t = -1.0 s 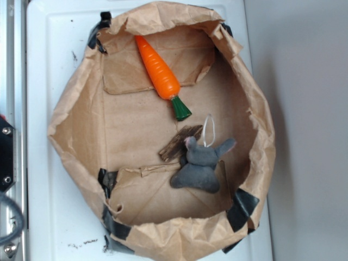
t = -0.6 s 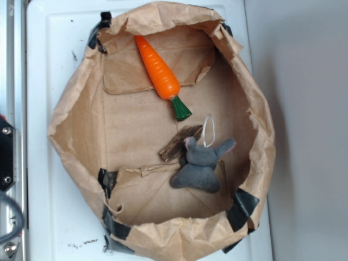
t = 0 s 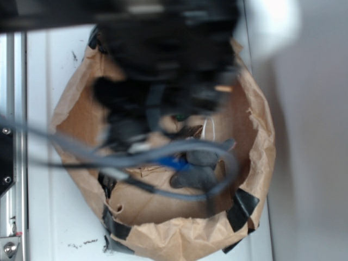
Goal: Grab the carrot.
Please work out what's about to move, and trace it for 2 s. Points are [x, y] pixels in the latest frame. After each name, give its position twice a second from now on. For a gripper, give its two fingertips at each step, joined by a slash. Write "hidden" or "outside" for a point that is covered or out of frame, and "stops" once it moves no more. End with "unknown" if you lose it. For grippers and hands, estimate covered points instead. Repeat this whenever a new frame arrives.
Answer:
black robot gripper: [150, 87]/[209, 92] [161, 102]/[209, 116] [147, 114]/[181, 137] [160, 99]/[192, 115] [177, 97]/[206, 112]

